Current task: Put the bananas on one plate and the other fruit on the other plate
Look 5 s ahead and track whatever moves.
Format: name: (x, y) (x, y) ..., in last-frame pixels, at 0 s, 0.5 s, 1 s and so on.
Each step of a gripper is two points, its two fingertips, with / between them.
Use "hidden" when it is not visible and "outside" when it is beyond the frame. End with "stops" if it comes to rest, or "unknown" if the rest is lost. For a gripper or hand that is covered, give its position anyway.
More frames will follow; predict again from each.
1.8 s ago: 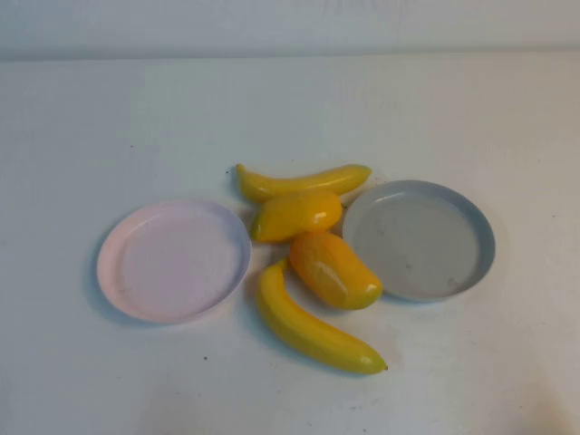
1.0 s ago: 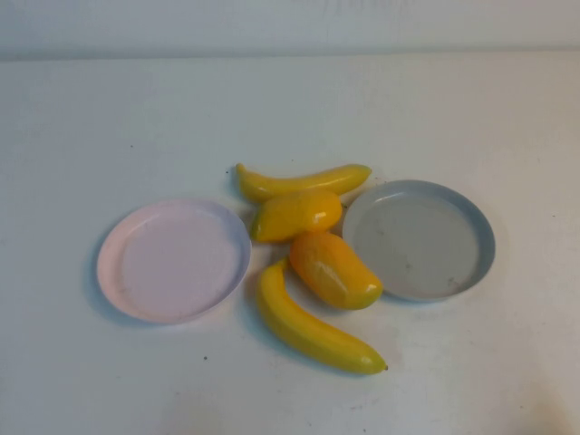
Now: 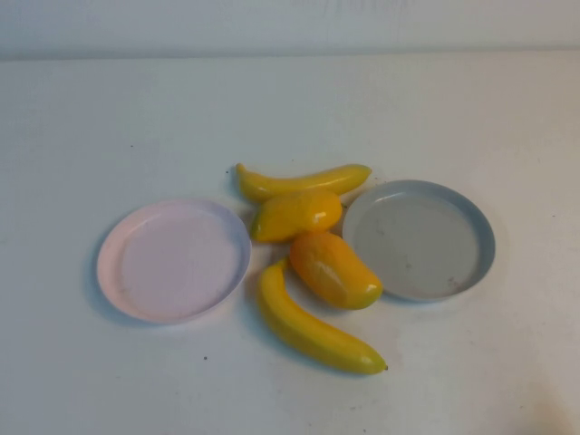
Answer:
orange mango: (334, 270) (334, 270) (334, 270) (334, 270) (334, 270) (335, 273) (337, 247) (212, 221) (165, 231) (146, 251) (139, 261)
robot's left gripper: outside (72, 295)/(72, 295) (261, 236)/(261, 236) (348, 233)/(330, 291) (355, 247)/(327, 298) (351, 259)/(329, 297) (350, 237)/(335, 278) (207, 174)/(243, 195) (145, 232)/(181, 247) (132, 229)/(180, 251) (246, 161)/(270, 214)

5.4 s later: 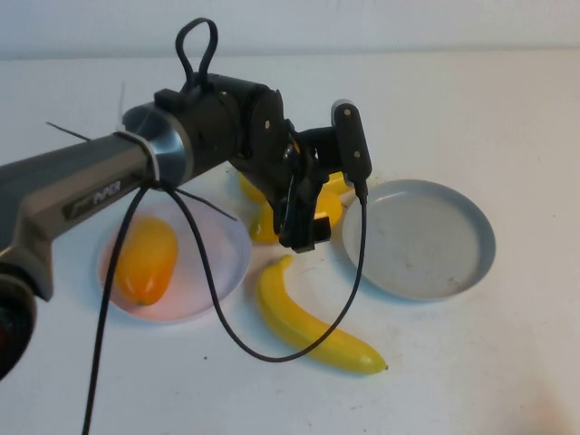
yellow mango with green tip: (296, 216) (297, 216) (297, 217) (267, 197) (221, 231) (206, 265) (209, 268) (212, 270) stops
robot's left gripper: (310, 184)/(320, 236) (314, 187)/(321, 238) (312, 199)/(318, 240) (296, 156)/(316, 195) (186, 234)/(231, 251) (181, 234)/(234, 253) (154, 220)/(158, 222) (81, 317)/(81, 317) (78, 283)/(79, 283) outside outside

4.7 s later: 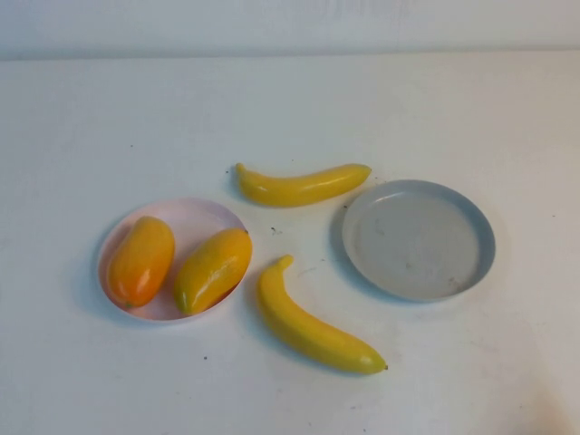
yellow banana: (311, 327) (311, 327) (311, 327) (311, 327) (311, 327) (311, 327) (311, 327) (311, 327) (311, 327) (346, 302) (389, 271)
robot's right gripper: outside outside outside outside outside outside (470, 340)/(474, 335) (314, 354)/(333, 322) (314, 362)/(330, 333) (342, 283)/(366, 267) (426, 252)/(453, 247)

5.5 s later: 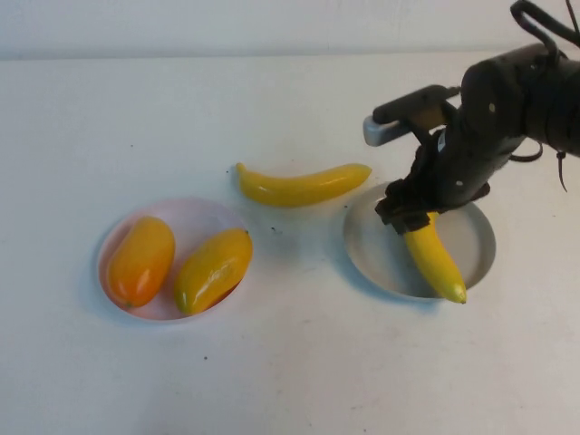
yellow banana: (302, 187) (302, 187) (302, 187) (303, 187) (304, 184) (309, 158) (372, 231) (386, 250) (395, 261) stops
robot's right gripper: (401, 225)/(435, 209) (334, 192)/(340, 158) (322, 191)/(327, 160) (324, 203)/(328, 173) (324, 207)/(326, 185) (298, 155)/(316, 139) (362, 261)/(390, 256) (372, 271)/(403, 264) (366, 260)/(390, 254) (499, 340)/(500, 339) (568, 393)/(568, 392)

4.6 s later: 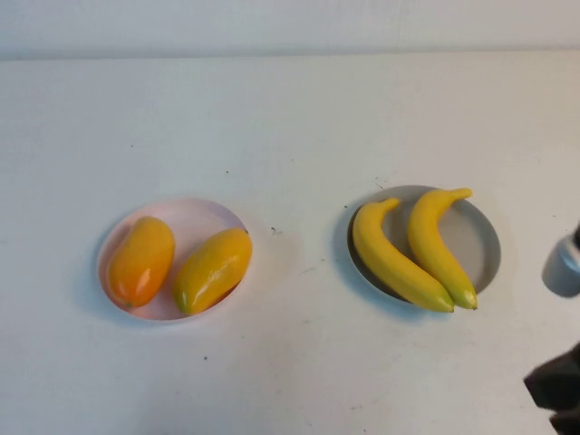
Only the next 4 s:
robot's right gripper: (534, 380)/(534, 380) (565, 366)/(565, 366) outside outside stops

